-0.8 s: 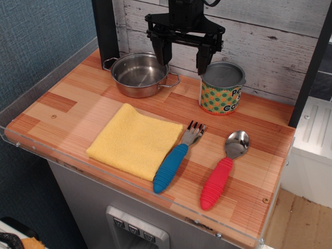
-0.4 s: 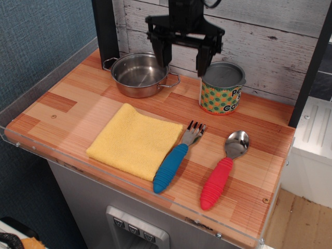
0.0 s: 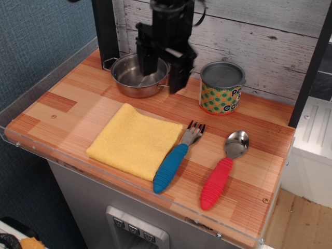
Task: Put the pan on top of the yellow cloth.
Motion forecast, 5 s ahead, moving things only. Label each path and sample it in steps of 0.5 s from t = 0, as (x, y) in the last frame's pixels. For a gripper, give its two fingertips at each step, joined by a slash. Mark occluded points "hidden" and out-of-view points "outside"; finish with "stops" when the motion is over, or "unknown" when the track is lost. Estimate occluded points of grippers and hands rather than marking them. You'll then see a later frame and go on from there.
small steel pan: (141, 75) (141, 75) (140, 75) (138, 74) (126, 73) (119, 65) (137, 81) (144, 110) (136, 125) (128, 131) (128, 132)
folded yellow cloth: (135, 142) (135, 142) (135, 142) (135, 142) (135, 142) (135, 142) (135, 142) (135, 142) (127, 147) (123, 148) (123, 148)
black robot gripper: (147, 75)/(175, 93) (134, 77)/(151, 96) (129, 82)/(138, 99) (137, 91)/(142, 100) (131, 92)/(135, 96) (129, 85)/(134, 86) (153, 101)/(159, 100) (159, 135)/(165, 135) (149, 151)/(155, 151) (133, 148)/(143, 159) (129, 121)/(147, 142)

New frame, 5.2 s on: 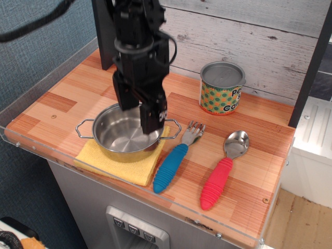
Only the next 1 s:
black robot gripper: (128, 109)/(150, 133) (133, 84)/(163, 100) (135, 67)/(172, 74)

